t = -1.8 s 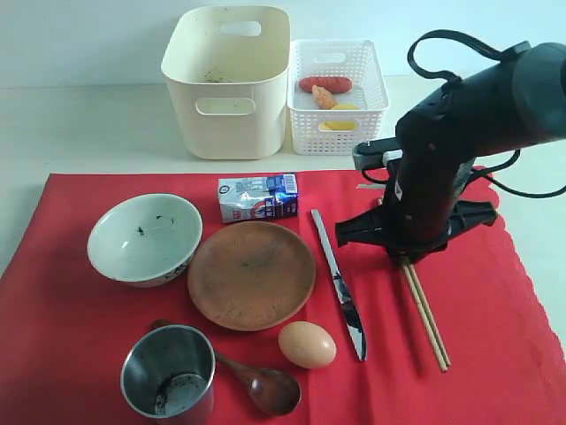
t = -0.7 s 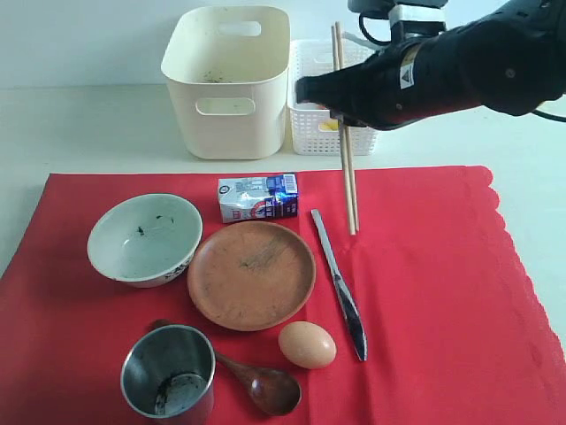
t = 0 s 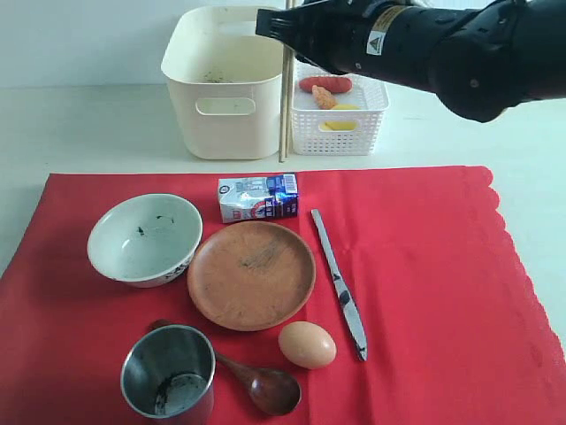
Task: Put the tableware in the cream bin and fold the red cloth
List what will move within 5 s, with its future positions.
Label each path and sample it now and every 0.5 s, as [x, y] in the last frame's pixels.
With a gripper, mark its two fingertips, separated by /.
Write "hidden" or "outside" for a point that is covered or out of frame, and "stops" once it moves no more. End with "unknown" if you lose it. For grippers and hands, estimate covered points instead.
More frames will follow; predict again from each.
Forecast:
wooden chopstick: [286, 56] [262, 20] hidden hidden [223, 82] [249, 93] [249, 93] hidden hidden [249, 93] [249, 93]
wooden chopstick: [289, 53] [265, 18] hidden hidden [247, 61] [242, 82] [230, 107] [230, 107] hidden hidden hidden
blue and white milk carton: [258, 197] [258, 197] [258, 197] [258, 197] [258, 197] [258, 197] [258, 197] [258, 198] [257, 200] [261, 200] [266, 177]
robot's right gripper: [279, 27]/[292, 30] outside outside outside outside [240, 5]/[298, 20] [257, 134]/[303, 113] [240, 190]/[288, 147] [237, 207]/[280, 163] [238, 217]/[281, 175] [250, 207]/[273, 184]

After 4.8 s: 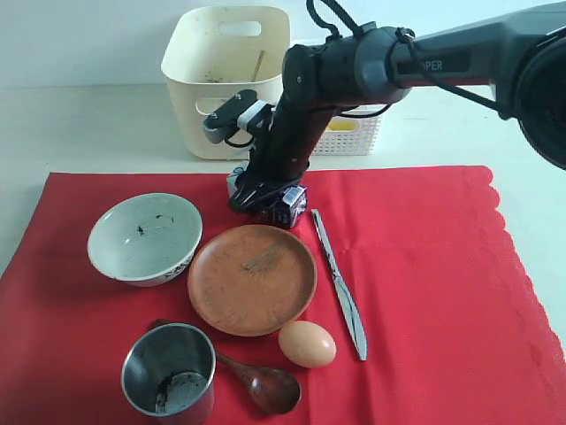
blue and white milk carton: [267, 197] [264, 146] [250, 78] [240, 35] [297, 39] [311, 75] [317, 96] stops
robot's right gripper: [249, 212]/[273, 188] [241, 162]/[266, 138] [223, 91]/[256, 69] [205, 23]/[243, 8] [310, 11]/[348, 8] [316, 53]/[350, 50] [305, 47]/[350, 53] [357, 21]/[367, 20] [320, 127]/[320, 127] [302, 274]/[305, 273] [271, 314]/[321, 288]

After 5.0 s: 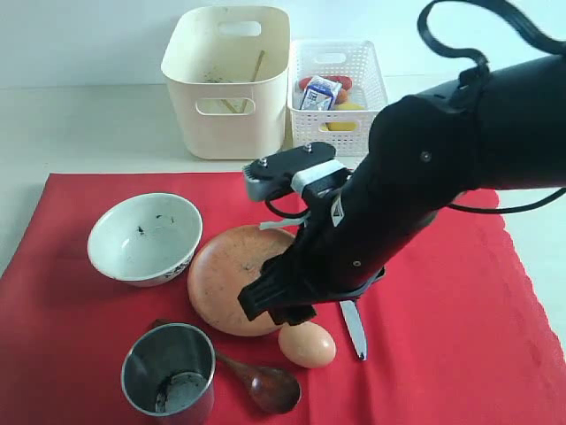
brown egg: [307, 344] [312, 344] [317, 343] [323, 323] [333, 294] hidden [361, 80] [357, 89] [352, 101] stops
robot's right gripper: [271, 314]/[321, 288] [282, 350]/[330, 321] [291, 357]/[328, 333] [294, 359]/[331, 333] [326, 236]/[360, 205] [339, 88]/[378, 70] [348, 74]/[381, 70] [331, 72]/[373, 68] [355, 61]/[406, 55] [437, 40]/[451, 38] [385, 85]/[386, 85]

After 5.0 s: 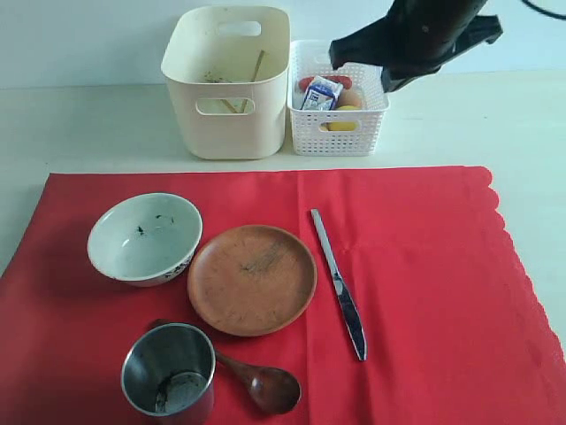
brown round plate: [252, 280] [252, 280] [252, 280] [252, 280] [250, 280] [248, 266] [252, 198] [256, 130] [253, 77] [240, 44] [227, 38]
robot's right gripper: [385, 85]/[386, 85] [321, 173]/[322, 173] [307, 205]/[307, 205] [295, 221]/[307, 218] [285, 249]/[311, 245] [289, 253]/[301, 251] [291, 216]/[296, 215] [310, 137]/[316, 136] outside outside outside

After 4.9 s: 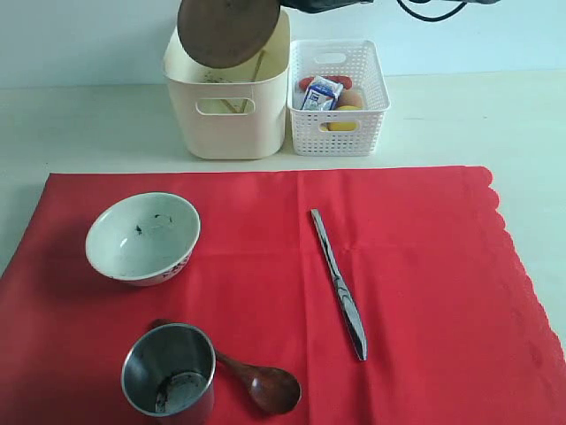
brown round plate: [229, 19] [219, 113] stops
steel cup: [168, 376] [168, 376] [168, 376] [168, 376] [168, 376] [168, 376] [168, 376] [163, 368] [177, 262] [204, 92] [222, 12]
robot's right gripper: outside [263, 11]/[304, 12] [338, 13]/[349, 10] [337, 102]/[337, 102] [247, 237]/[249, 236] [166, 354]/[204, 316] [175, 351]/[200, 325] [187, 340]/[190, 336] [158, 278]/[162, 275] [218, 96]/[221, 95] outside

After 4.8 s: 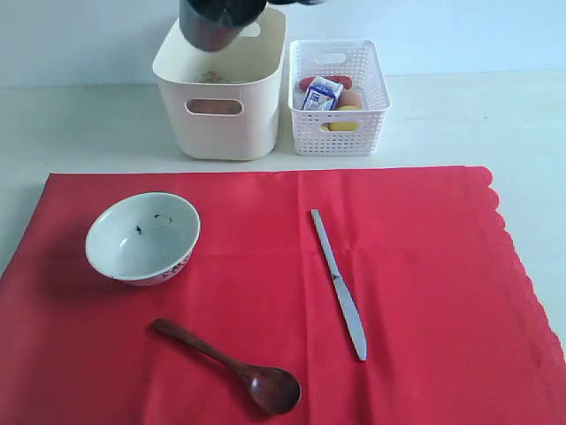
steel cup: [220, 6] [224, 19] [232, 38] [248, 70] hidden hidden [252, 78] stops
white ceramic bowl: [142, 239] [142, 239] [142, 239] [142, 239] [142, 239] [142, 239] [142, 239] [150, 197] [164, 117] [179, 37] [204, 29]
robot's right gripper: outside [247, 5]/[250, 5] [241, 22]/[258, 22] [219, 34]/[267, 34] [225, 54]/[252, 52] [153, 203]/[197, 186] [173, 238]/[210, 221] [188, 232]/[193, 230] [162, 175]/[167, 174] [223, 36]/[227, 37] [263, 1]/[267, 2]

